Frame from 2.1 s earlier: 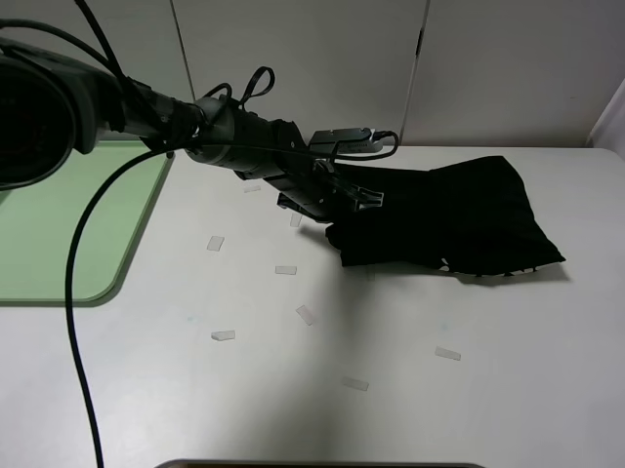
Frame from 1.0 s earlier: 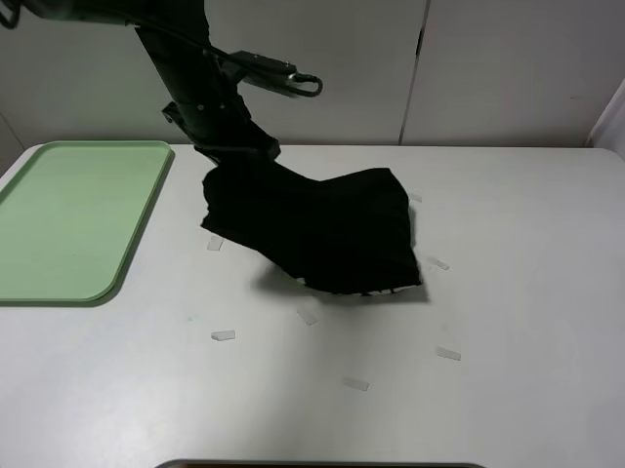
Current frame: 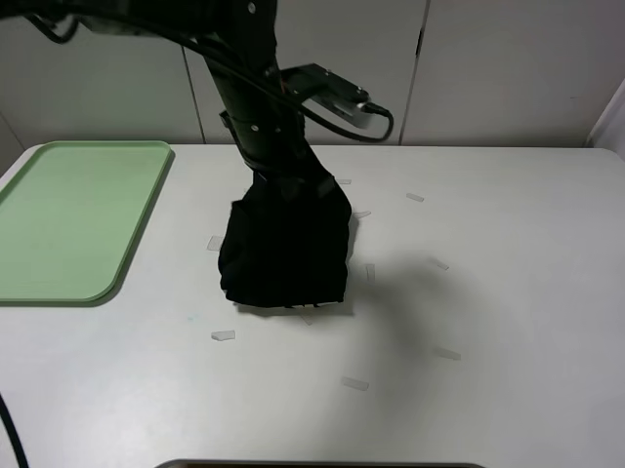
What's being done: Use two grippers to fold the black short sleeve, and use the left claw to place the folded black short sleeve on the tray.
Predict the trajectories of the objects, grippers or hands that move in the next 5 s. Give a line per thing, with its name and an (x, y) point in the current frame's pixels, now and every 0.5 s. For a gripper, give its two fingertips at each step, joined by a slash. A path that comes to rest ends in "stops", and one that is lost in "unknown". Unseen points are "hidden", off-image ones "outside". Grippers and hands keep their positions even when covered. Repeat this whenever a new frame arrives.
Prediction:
black short-sleeve shirt: (287, 244) (301, 237) (305, 235) (308, 234) (308, 234) (308, 234) (308, 234) (308, 234) (309, 236) (311, 237) (294, 241)
left gripper: (301, 210)/(311, 205) (338, 228)/(378, 233) (325, 192)/(385, 202) (291, 190)/(358, 206) (297, 213)/(362, 230) (299, 215)/(367, 231) (244, 195)/(315, 205) (227, 233)/(297, 233) (244, 257)/(307, 253) (257, 258)/(307, 254) (251, 253)/(284, 250)

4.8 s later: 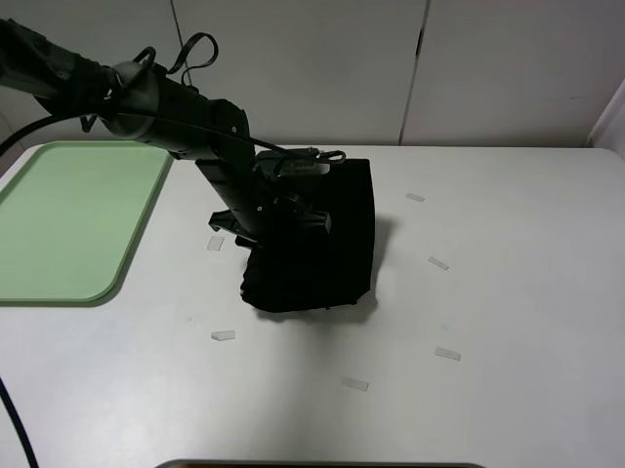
black short-sleeve shirt: (311, 238) (256, 240) (186, 230) (177, 230) (177, 230) (177, 230) (180, 231) (186, 231) (166, 230) (111, 223) (65, 216)
left gripper: (264, 257)/(307, 254) (215, 242)/(237, 239) (125, 219)/(145, 219) (77, 217)/(109, 219) (93, 219)/(129, 218) (109, 220)/(149, 217) (132, 226)/(176, 222) (156, 231)/(190, 227) (141, 223)/(158, 219) (84, 213)/(101, 209) (34, 207)/(51, 204)

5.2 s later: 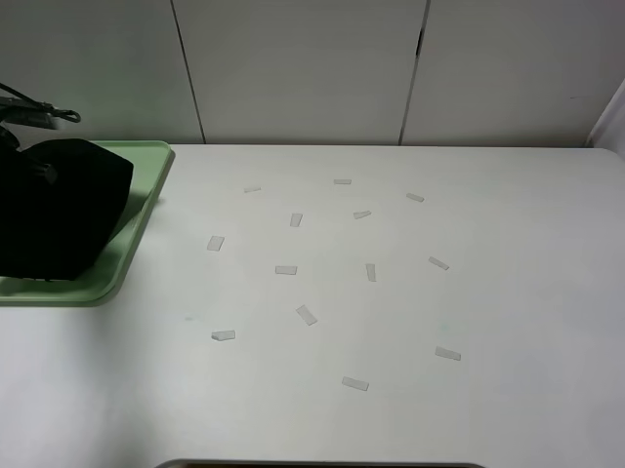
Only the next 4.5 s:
black short-sleeve shirt: (45, 213) (46, 219) (46, 219) (47, 219) (60, 219) (69, 219) stops
left gripper: (12, 205)/(29, 201) (0, 197)/(46, 196) (0, 190)/(63, 188) (10, 227)/(87, 220) (24, 231)/(110, 218) (15, 179)/(98, 167) outside outside outside outside

